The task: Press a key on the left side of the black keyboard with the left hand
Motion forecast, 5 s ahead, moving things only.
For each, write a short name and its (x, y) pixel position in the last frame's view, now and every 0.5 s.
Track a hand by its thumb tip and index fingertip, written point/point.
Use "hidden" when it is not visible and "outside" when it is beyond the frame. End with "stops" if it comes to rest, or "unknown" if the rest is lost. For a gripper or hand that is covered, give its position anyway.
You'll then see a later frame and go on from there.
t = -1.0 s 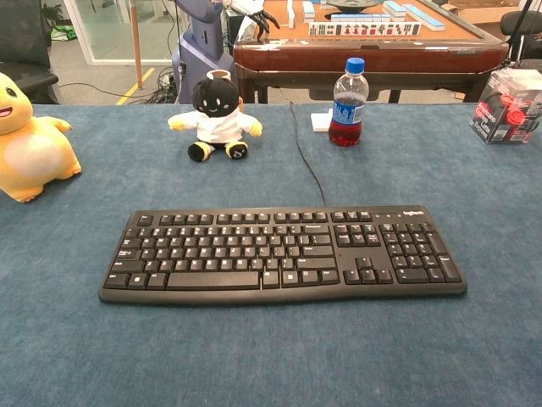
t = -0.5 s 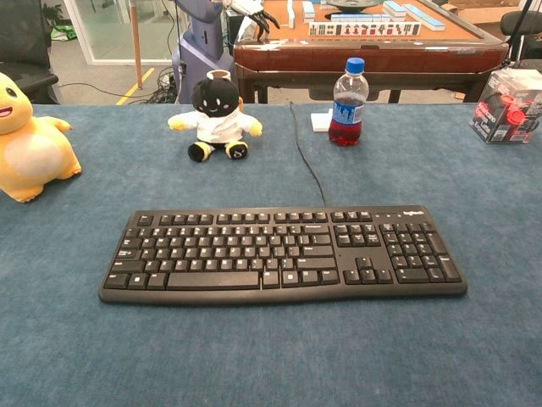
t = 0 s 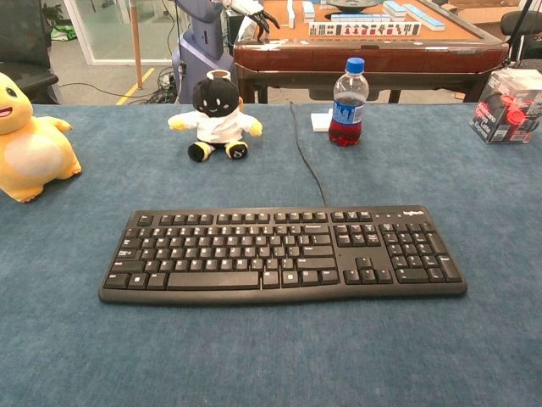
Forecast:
white and black robot hand: outside (0, 263)/(44, 192) (60, 265)/(134, 204) (74, 250)/(136, 215) (106, 248)/(159, 222) (112, 244)/(161, 224) (116, 247)/(162, 229) (116, 249)/(161, 230) (116, 251)/(159, 233) (119, 245)/(163, 228) (69, 235)/(132, 202)

